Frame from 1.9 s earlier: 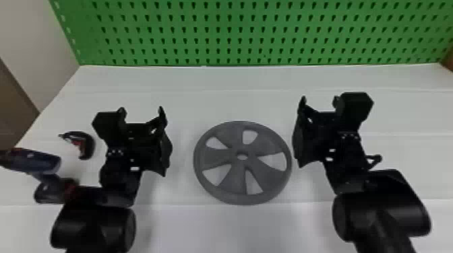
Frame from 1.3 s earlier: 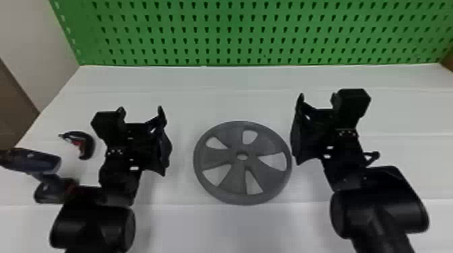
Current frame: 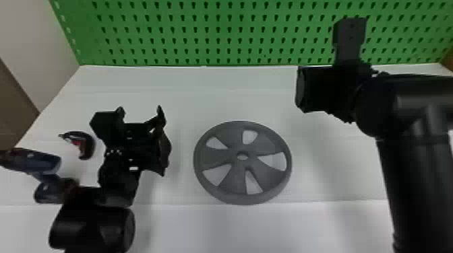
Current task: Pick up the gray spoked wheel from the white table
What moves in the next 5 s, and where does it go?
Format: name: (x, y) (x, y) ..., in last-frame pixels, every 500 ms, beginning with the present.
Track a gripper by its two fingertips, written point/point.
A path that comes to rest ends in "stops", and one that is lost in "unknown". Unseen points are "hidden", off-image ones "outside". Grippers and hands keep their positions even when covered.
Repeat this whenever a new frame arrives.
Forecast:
robot's right gripper: (306, 80)/(335, 80) (303, 91)/(331, 93) (296, 108)/(324, 110) (296, 127)/(323, 129) (301, 133)/(328, 136) (302, 137)/(328, 141) (302, 140)/(329, 144) (292, 144)/(318, 147) (277, 146)/(303, 147) (275, 148)/(301, 148) (278, 152)/(304, 151)

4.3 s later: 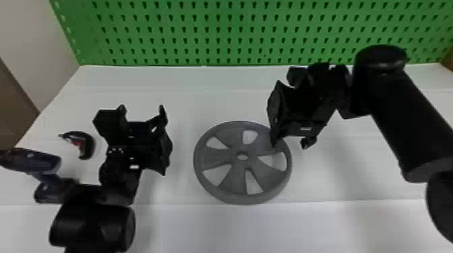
robot's right gripper: (275, 147)/(300, 148) (277, 150)/(303, 150) (279, 154)/(305, 153) (269, 153)/(293, 152) (273, 157)/(297, 157) (280, 160)/(303, 158) (279, 161)/(301, 159) (280, 163)/(301, 161) (281, 164)/(301, 161) (288, 163)/(294, 162) (288, 163)/(293, 163)

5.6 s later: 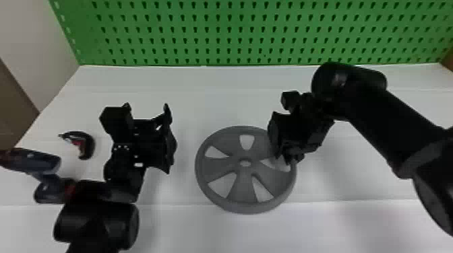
gray spoked wheel: (246, 169) (246, 152) (247, 136) (247, 122) (247, 118) (252, 111) (258, 95) (258, 78) (263, 74) (266, 79) (268, 83)
robot's left gripper: (134, 106)/(169, 107) (133, 107)/(168, 108) (133, 108)/(168, 109) (132, 109)/(167, 109) (132, 109)/(167, 109) (131, 109)/(166, 110) (126, 108)/(161, 108) (122, 107)/(158, 107) (121, 105)/(157, 104) stops
robot's right gripper: (288, 164)/(292, 163) (292, 160)/(295, 159) (294, 139)/(297, 138) (292, 118)/(295, 118) (291, 117)/(295, 117) (297, 111)/(301, 111) (305, 92)/(309, 92) (304, 80)/(308, 80) (313, 73)/(317, 73) (317, 78)/(321, 78) (320, 86)/(324, 86)

